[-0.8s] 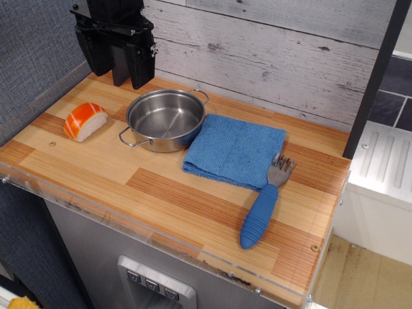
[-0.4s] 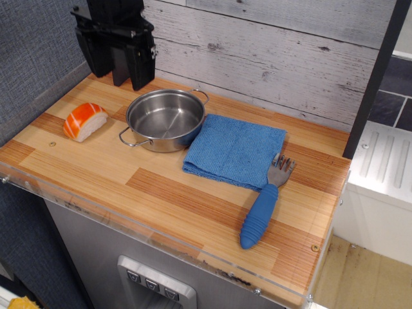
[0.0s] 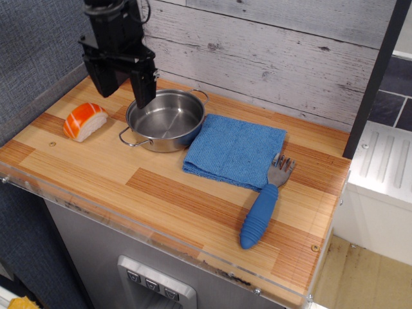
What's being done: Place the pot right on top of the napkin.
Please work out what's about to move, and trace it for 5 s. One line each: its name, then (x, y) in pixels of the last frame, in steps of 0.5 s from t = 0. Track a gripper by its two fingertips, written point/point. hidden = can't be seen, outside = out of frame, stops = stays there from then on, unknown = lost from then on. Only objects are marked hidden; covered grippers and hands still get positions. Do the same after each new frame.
small steel pot: (165, 120) (165, 120) (168, 122) (155, 100) (205, 92) (220, 110) (234, 127) (242, 140) (240, 143) stops
black robot gripper: (109, 95)/(144, 106) (117, 105)/(148, 116) (132, 116)/(146, 121) (121, 95)/(129, 98) (165, 91)/(173, 94) (180, 106)/(188, 110) (195, 122)/(203, 126) (194, 118)/(206, 124) (152, 71)/(181, 81) (118, 55)/(156, 67) (110, 53)/(148, 65)

